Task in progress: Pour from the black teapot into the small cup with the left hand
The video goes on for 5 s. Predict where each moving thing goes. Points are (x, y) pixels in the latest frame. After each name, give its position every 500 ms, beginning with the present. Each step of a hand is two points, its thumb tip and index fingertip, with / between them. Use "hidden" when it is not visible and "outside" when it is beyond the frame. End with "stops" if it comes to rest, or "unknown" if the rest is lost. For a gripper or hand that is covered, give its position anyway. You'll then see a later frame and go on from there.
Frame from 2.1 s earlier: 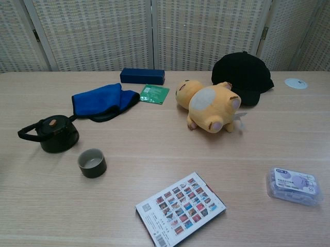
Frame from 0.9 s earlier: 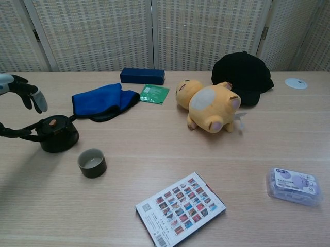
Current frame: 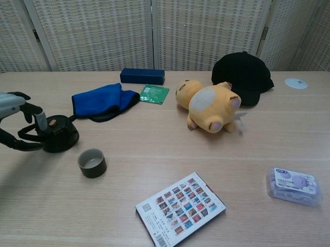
black teapot: (55, 134) (55, 134) (55, 134) (55, 134) (55, 134) (55, 136) (53, 138) (44, 147) (31, 135) (29, 128) (30, 126)
left robot hand: (43, 146)/(44, 129) (42, 150)/(41, 136) (45, 156)/(42, 140) (47, 160)/(44, 147) (49, 164)/(44, 152) (54, 155)/(34, 152) (61, 135)/(25, 143) (60, 116)/(20, 127) (48, 92)/(8, 112) (46, 97)/(6, 104) (44, 97)/(5, 102)

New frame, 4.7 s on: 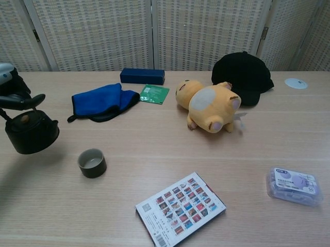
black teapot: (29, 126) (30, 126) (31, 128) (37, 130) (50, 133) (59, 134) (62, 130) (64, 128) (67, 129) (68, 128) (66, 126)
left robot hand: (44, 96)/(5, 102) (43, 98)/(5, 102) (45, 101)/(6, 103) (53, 105)/(12, 105) (69, 113)/(29, 110) (80, 117)/(42, 113) (85, 120)/(50, 115) (90, 124)/(56, 119) (93, 130)/(61, 124) (93, 132)/(63, 127) (90, 131)/(61, 126)

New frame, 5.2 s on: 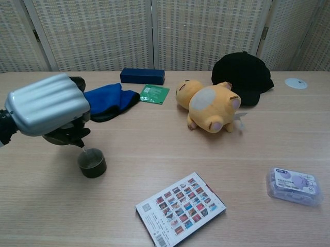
black teapot: (65, 125) (66, 124) (66, 123) (65, 123) (64, 125) (60, 112) (56, 110) (54, 120) (50, 123) (50, 129) (50, 133)
left robot hand: (89, 131)/(60, 127) (90, 130)/(61, 127) (89, 130)/(60, 127) (89, 130)/(60, 126) (90, 126)/(58, 121) (82, 102)/(48, 97) (73, 88)/(38, 87) (64, 86)/(29, 93) (65, 88)/(26, 95) (65, 94)/(28, 104) (66, 101)/(36, 113)

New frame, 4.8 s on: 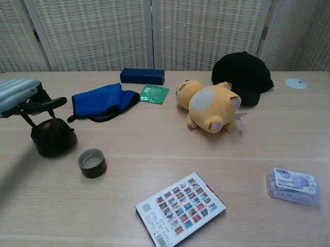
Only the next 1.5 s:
black teapot: (51, 132) (48, 135) (47, 138) (47, 138)
left robot hand: (66, 100)/(31, 111) (66, 104)/(45, 116) (62, 99)/(53, 103) (29, 106)/(28, 89)

